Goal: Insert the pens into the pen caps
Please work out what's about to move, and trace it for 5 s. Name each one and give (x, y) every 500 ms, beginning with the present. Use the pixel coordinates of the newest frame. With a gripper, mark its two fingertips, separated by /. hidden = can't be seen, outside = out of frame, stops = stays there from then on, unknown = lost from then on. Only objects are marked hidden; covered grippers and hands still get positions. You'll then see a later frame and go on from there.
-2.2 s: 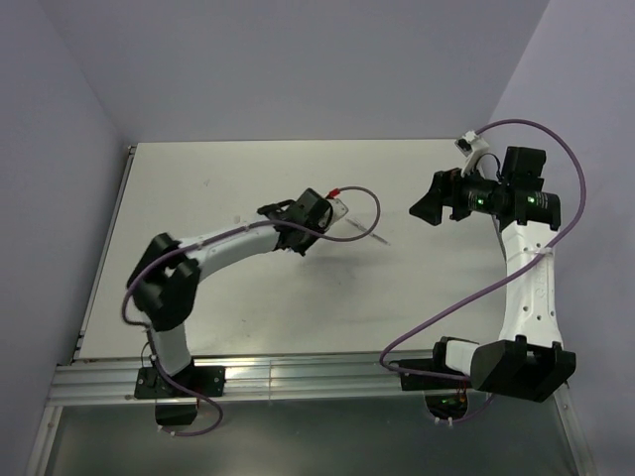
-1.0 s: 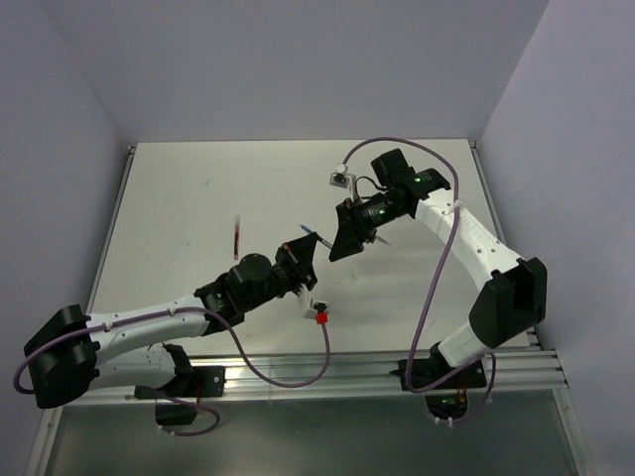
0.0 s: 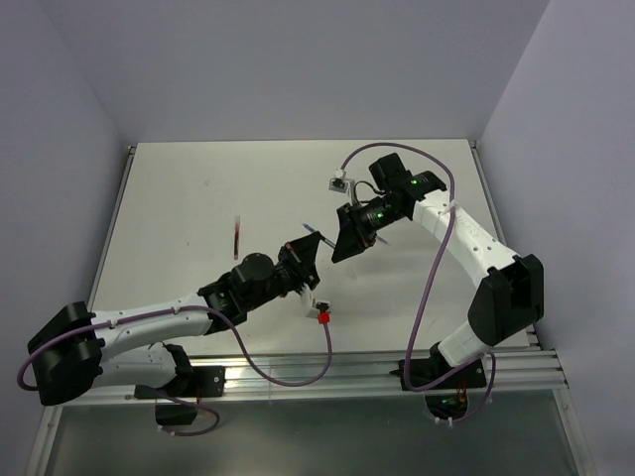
blue pen: (321, 237) (321, 240) (337, 222) (396, 162) (409, 158) (410, 163) (410, 166) (409, 172) (394, 185) (382, 201) (352, 231)
clear pen cap: (351, 273) (351, 273) (351, 273) hidden hidden hidden hidden hidden hidden hidden (291, 214)
robot's left gripper: (319, 236)/(319, 236) (318, 238)/(318, 238) (315, 232)/(311, 246) (346, 253)/(339, 261) (354, 271)/(344, 279) (358, 275)/(348, 283) (354, 272)/(349, 275) (319, 295)/(316, 296) (303, 295)/(301, 297) (305, 257)/(303, 260) (286, 207)/(286, 210)
robot's right gripper: (332, 260)/(335, 258) (333, 263)/(334, 262) (342, 238)/(343, 237) (395, 184)/(397, 184) (407, 183)/(408, 182) (407, 190)/(408, 190) (408, 191)/(410, 191) (408, 195)/(409, 195) (395, 208)/(396, 208) (389, 219)/(390, 219) (359, 254)/(360, 252)

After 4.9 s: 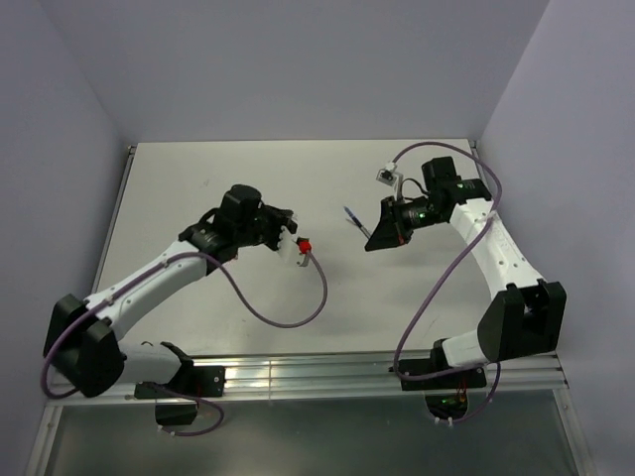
blue pen: (359, 225) (336, 241) (329, 238) (329, 238) (328, 238) (329, 239) (329, 239) (329, 240) (328, 239) stops
clear pen cap: (294, 217) (289, 208) (299, 213) (301, 215) (302, 220) (300, 220) (299, 219) (301, 219) stops
robot's left gripper: (292, 214)/(291, 218) (293, 209)/(293, 212) (300, 214)/(300, 216) (302, 216)/(301, 218) (304, 222)/(304, 224) (302, 222)/(301, 224) (300, 220)/(299, 222) (302, 221)/(301, 223) (304, 220)/(303, 222) (307, 228)/(306, 230) (307, 227)/(306, 229)
robot's right gripper: (366, 248)/(367, 247) (346, 263)/(347, 261) (344, 262)/(344, 260) (343, 262)/(344, 260) (342, 262)/(343, 260) (343, 263)/(344, 261) (344, 263)/(344, 261) (343, 263)/(344, 261) (343, 263)/(344, 261) (342, 266)/(343, 264) (337, 264)/(338, 262)

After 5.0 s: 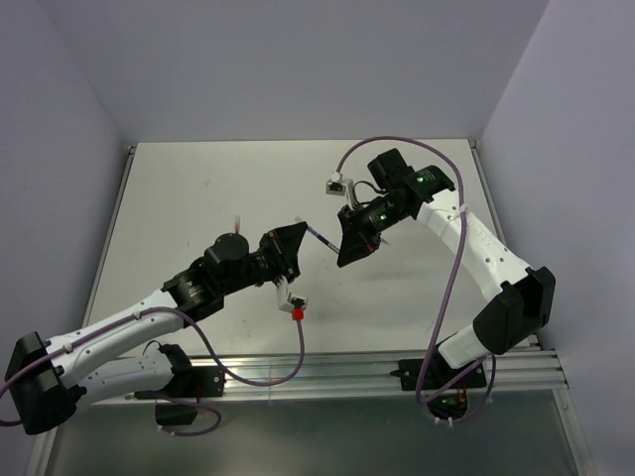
blue pen: (323, 240) (319, 249) (321, 249) (313, 224) (332, 186) (326, 196) (315, 203) (314, 206) (316, 216) stops
clear pen cap: (304, 223) (298, 233) (302, 231) (294, 205) (319, 162) (312, 171) (299, 180) (299, 182) hidden hidden hidden
robot's left gripper: (307, 227)/(306, 229) (303, 239)/(302, 240) (308, 237)/(305, 239) (318, 243)/(312, 247) (286, 155)/(292, 171) (294, 154)/(294, 154) (304, 161)/(304, 161) (306, 166)/(307, 167) (306, 170)/(309, 175) (307, 173)/(311, 180) (307, 175)/(312, 182)
robot's right gripper: (337, 264)/(338, 262) (333, 273)/(334, 271) (335, 273)/(336, 272) (325, 249)/(325, 247) (340, 211)/(341, 210) (334, 226)/(334, 224) (323, 233)/(324, 231) (321, 236)/(322, 234) (323, 244)/(324, 242) (325, 247)/(326, 245) (327, 247)/(328, 246)

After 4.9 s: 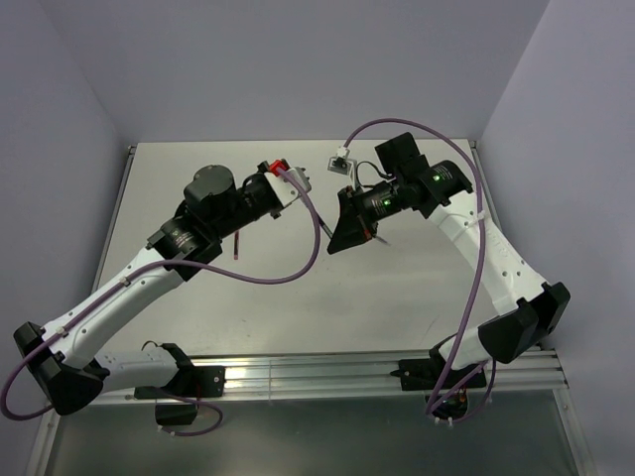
blue pen: (319, 219) (320, 222) (317, 212) (316, 197) (313, 177) (309, 168) (307, 171) (304, 174) (302, 182) (251, 202) (211, 226)
clear pen cap: hidden hidden (299, 179) (302, 172) (305, 150) (302, 140) (300, 144) (298, 147) (297, 152) (249, 174) hidden
robot's left gripper: (308, 174)/(312, 181) (309, 177)/(313, 184) (306, 171)/(307, 173) (284, 133)/(292, 142) (286, 168)/(291, 172) (304, 168)/(306, 172) (305, 168)/(308, 172) (303, 169)/(308, 173) (306, 169)/(306, 169) (252, 183)/(252, 183) (208, 228)/(208, 228)
robot's right gripper: (327, 247)/(328, 246) (328, 249)/(329, 248) (324, 242)/(325, 241) (322, 228)/(323, 226) (311, 200)/(312, 199) (304, 200)/(305, 199) (304, 203)/(305, 202) (302, 205)/(303, 204) (300, 209)/(301, 208) (316, 209)/(327, 198) (333, 210)/(348, 199)

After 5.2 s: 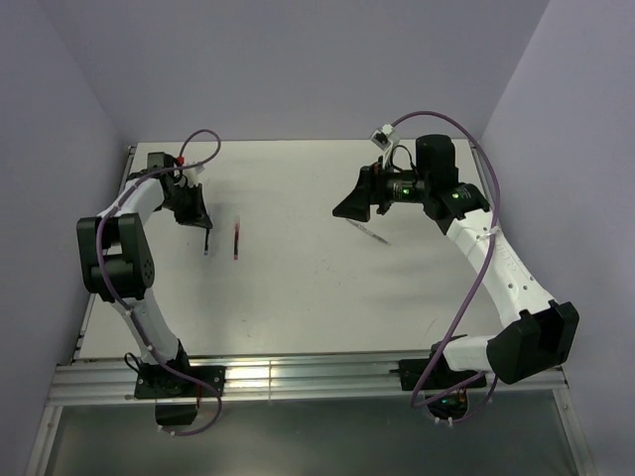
blue pen: (207, 235) (223, 242) (229, 240) stops
thin clear-grey pen: (368, 232) (368, 232) (368, 232) (368, 232) (368, 232) (368, 232) (368, 232) (368, 232) (365, 236) (357, 238) (387, 193)
robot's left gripper: (210, 226)/(211, 226) (226, 233)/(227, 233) (231, 232)/(233, 231) (229, 232)/(233, 231) (226, 233)/(232, 231) (195, 159)/(211, 163) (207, 153)/(226, 162) (210, 154)/(229, 163) (209, 153)/(230, 163) (211, 153)/(236, 164) (232, 160)/(253, 169)
robot's right gripper: (333, 211)/(348, 200) (334, 211)/(349, 200) (333, 212)/(348, 201) (334, 212)/(348, 202) (334, 213)/(348, 202) (355, 214)/(373, 202) (372, 232)/(382, 223) (368, 240)/(376, 233) (372, 245)/(374, 243) (361, 247)/(361, 247) (397, 196)/(397, 196)

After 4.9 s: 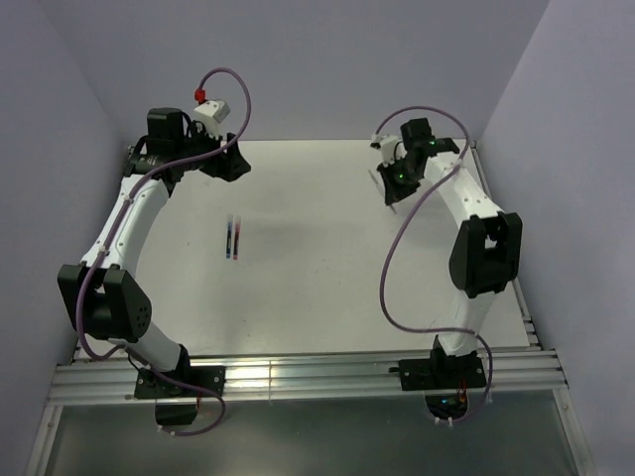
thin clear-grey pen: (382, 192) (418, 194) (412, 202) (391, 216) (370, 234) (378, 231) (392, 221) (396, 217) stops
robot's left gripper: (229, 157)/(250, 167) (236, 166)/(256, 175) (237, 174)/(257, 183) (235, 193)/(255, 201) (260, 232)/(271, 249) (308, 249)/(304, 273) (331, 278)/(328, 289) (330, 282)/(328, 290) (321, 245)/(320, 259) (318, 264)/(316, 277) (320, 280)/(318, 288)
robot's right gripper: (388, 204)/(388, 204) (423, 202)/(423, 202) (419, 209)/(419, 209) (396, 225)/(396, 225) (373, 243)/(373, 243) (383, 237)/(383, 237) (400, 230)/(400, 230) (402, 225)/(402, 225) (402, 226)/(402, 226) (404, 225)/(404, 225) (411, 222)/(411, 222)

